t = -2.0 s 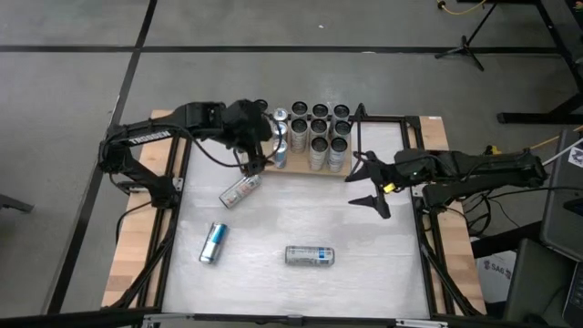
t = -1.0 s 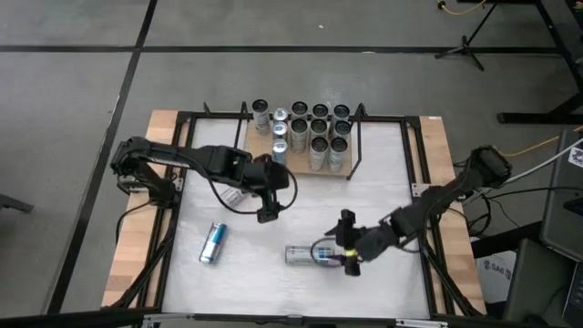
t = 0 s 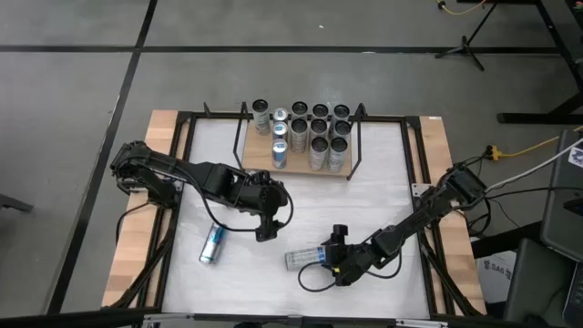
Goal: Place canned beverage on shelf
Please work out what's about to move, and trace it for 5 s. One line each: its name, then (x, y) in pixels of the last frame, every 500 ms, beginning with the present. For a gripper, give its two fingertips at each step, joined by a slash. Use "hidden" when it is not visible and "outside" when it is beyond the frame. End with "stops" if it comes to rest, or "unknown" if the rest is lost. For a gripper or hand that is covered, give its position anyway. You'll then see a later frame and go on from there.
silver can with blue band: (309, 258) (308, 257) (305, 251) (292, 231) (287, 229) (285, 226) stops
robot's left gripper: (280, 199)/(284, 223) (281, 198)/(284, 223) (270, 198)/(270, 223) (266, 208)/(261, 233) (267, 213)/(259, 238) (265, 217)/(256, 241) (259, 212)/(250, 237) (262, 209)/(256, 234) (267, 213)/(261, 239) (267, 213)/(263, 235) (266, 215)/(264, 232)
robot's right gripper: (321, 264)/(321, 245) (321, 263)/(321, 247) (318, 259)/(318, 244) (306, 241)/(307, 227) (299, 236)/(297, 224) (297, 236)/(294, 224) (296, 234)/(294, 221) stops

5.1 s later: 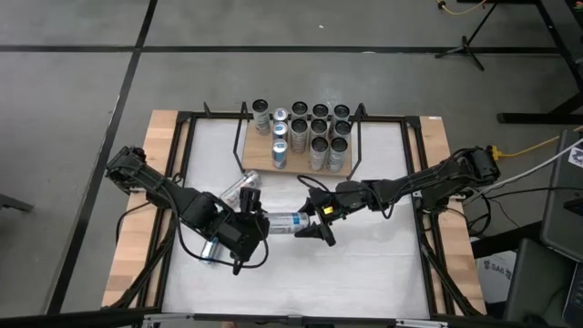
silver can with blue band: (282, 223) (279, 225) (263, 214) (255, 207) (251, 215) (250, 216) (250, 218) (250, 219) (250, 219) (250, 219) hidden
robot's left gripper: (267, 215)/(264, 232) (264, 218)/(262, 236) (247, 214)/(252, 229) (241, 214)/(254, 220) (239, 221)/(253, 226) (238, 223)/(253, 229) (238, 221)/(254, 227) (236, 219)/(256, 226) (240, 214)/(260, 222) (252, 195)/(270, 206) (258, 191)/(261, 215)
robot's right gripper: (294, 233)/(291, 219) (298, 236)/(294, 216) (308, 220)/(306, 200) (310, 209)/(308, 188) stops

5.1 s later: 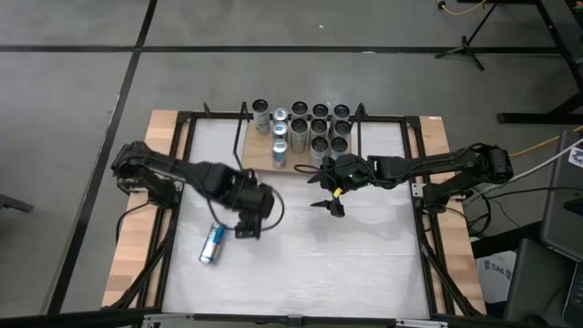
robot's left gripper: (257, 196)/(258, 221) (247, 203)/(248, 228) (248, 205)/(247, 229) (247, 203)/(246, 226) (252, 205)/(252, 229) (250, 207)/(250, 228) (252, 208)/(253, 223) (260, 180)/(261, 195) (257, 149)/(259, 163) (253, 122)/(259, 135) (254, 121)/(259, 134)

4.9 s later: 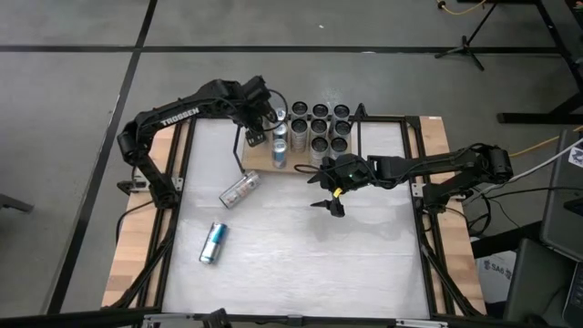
robot's left gripper: (254, 119)/(259, 132) (255, 125)/(259, 137) (257, 121)/(261, 135) (257, 120)/(262, 136) (257, 120)/(262, 136) (258, 117)/(263, 133) (255, 110)/(262, 126) (245, 139)/(253, 156) (229, 172)/(240, 185) (220, 189)/(232, 200) (224, 193)/(236, 203)

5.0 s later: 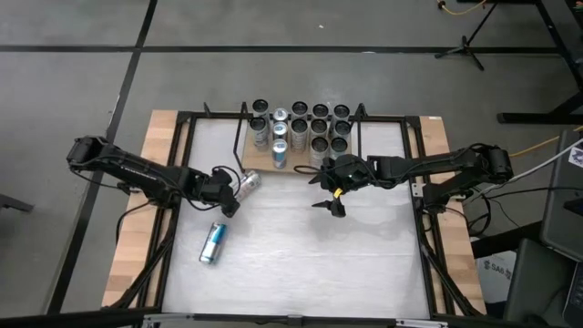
silver can with red lettering: (240, 190) (242, 190) (242, 190) (250, 201) (254, 206) (254, 207) (255, 209) (255, 212) stops
robot's left gripper: (224, 193)/(236, 203) (228, 195)/(239, 205) (227, 197)/(238, 205) (233, 210)/(241, 216) (238, 216)/(246, 220) (238, 219)/(246, 222) (238, 219)/(246, 222) (236, 222)/(245, 226) (240, 222)/(248, 226) stops
robot's right gripper: (312, 205)/(309, 184) (312, 205)/(309, 184) (312, 205)/(309, 184) (307, 203)/(305, 182) (300, 202)/(296, 179) (284, 213)/(280, 190) (266, 218)/(262, 196) (259, 222)/(254, 201) (260, 223)/(254, 202) stops

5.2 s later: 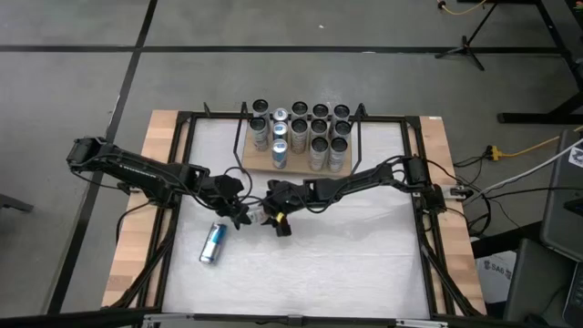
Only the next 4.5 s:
silver can with red lettering: (256, 216) (258, 214) (258, 211) (258, 209) (258, 209) (258, 208) (259, 208) (271, 191) (286, 170) (293, 162)
robot's left gripper: (241, 218)/(250, 223) (243, 212)/(253, 217) (245, 209)/(255, 213) (249, 206)/(259, 210) (250, 205)/(258, 209) (250, 205)/(258, 209) (250, 205)/(257, 211) (263, 188)/(268, 198) (282, 161)/(284, 176) (293, 159)/(290, 174)
robot's right gripper: (260, 220)/(258, 205) (259, 219)/(261, 205) (257, 218)/(261, 204) (253, 215)/(258, 201) (253, 215)/(258, 201) (254, 219)/(260, 201) (266, 217)/(269, 196) (300, 196)/(303, 172) (338, 175)/(344, 151) (332, 190)/(336, 169)

